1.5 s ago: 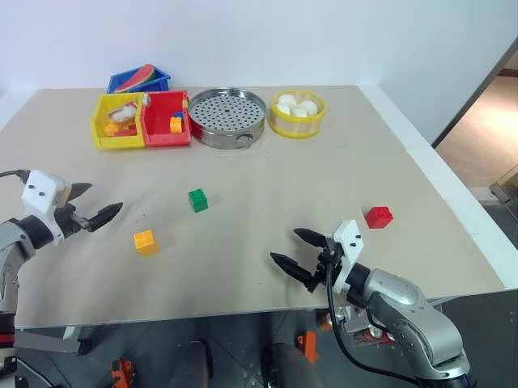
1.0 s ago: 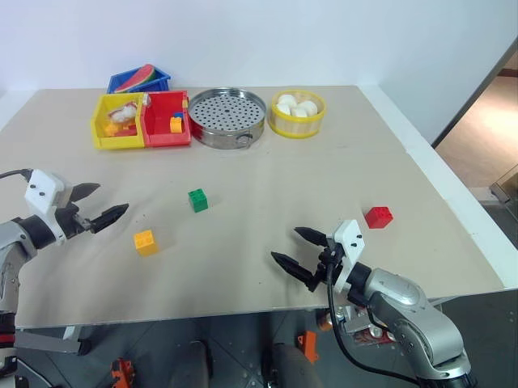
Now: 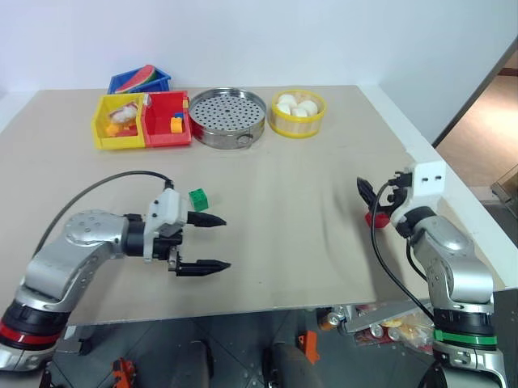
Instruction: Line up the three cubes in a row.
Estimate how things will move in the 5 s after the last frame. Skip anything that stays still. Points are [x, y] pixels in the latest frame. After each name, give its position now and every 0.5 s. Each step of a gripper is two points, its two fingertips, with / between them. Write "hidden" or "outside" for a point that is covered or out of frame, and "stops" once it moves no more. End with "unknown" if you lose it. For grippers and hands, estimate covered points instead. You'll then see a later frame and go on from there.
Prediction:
red toy cube: [379, 217] [350, 207] [322, 196] [281, 212] [279, 225] [283, 227] stops
green toy cube: [198, 200] [198, 200] [198, 200] [198, 200] [198, 200] [198, 200] [198, 200] [198, 200] [198, 200] [206, 196] [235, 230]
left gripper: [227, 223]/[231, 264] [223, 220]/[231, 258] [219, 217]/[231, 252] [203, 218]/[221, 248] [193, 213]/[214, 240] [176, 190]/[202, 213] [168, 171]/[190, 194] [185, 184]/[199, 205] [195, 192]/[204, 209] [202, 188]/[212, 205] [232, 223]/[240, 240]
right gripper: [397, 173]/[358, 178] [362, 178]/[333, 186] [328, 182]/[308, 193] [284, 202]/[272, 224] [279, 211]/[273, 235] [277, 195]/[277, 227] [269, 192]/[270, 231] [273, 186]/[273, 225] [278, 183]/[276, 223] [276, 184]/[274, 223] [277, 195]/[275, 231]

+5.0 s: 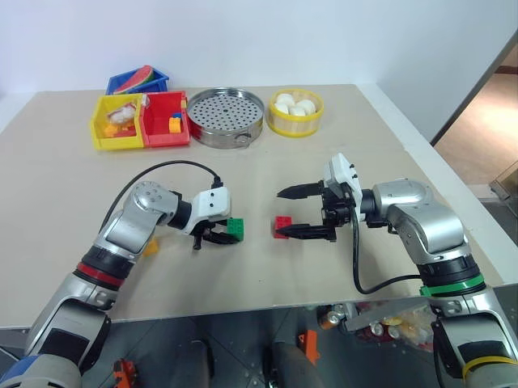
yellow toy cube: [146, 242] hidden hidden hidden [146, 242] [146, 242] [146, 242] [146, 242] [144, 239] [155, 240] [190, 223]
left gripper: [232, 223]/[240, 240] [237, 223]/[244, 240] [241, 223]/[248, 240] [246, 217]/[253, 245] [228, 190]/[236, 223] [137, 178]/[177, 189] [121, 217]/[165, 218] [124, 232]/[160, 231] [131, 234]/[155, 233] [143, 234]/[166, 236] [183, 215]/[198, 226]

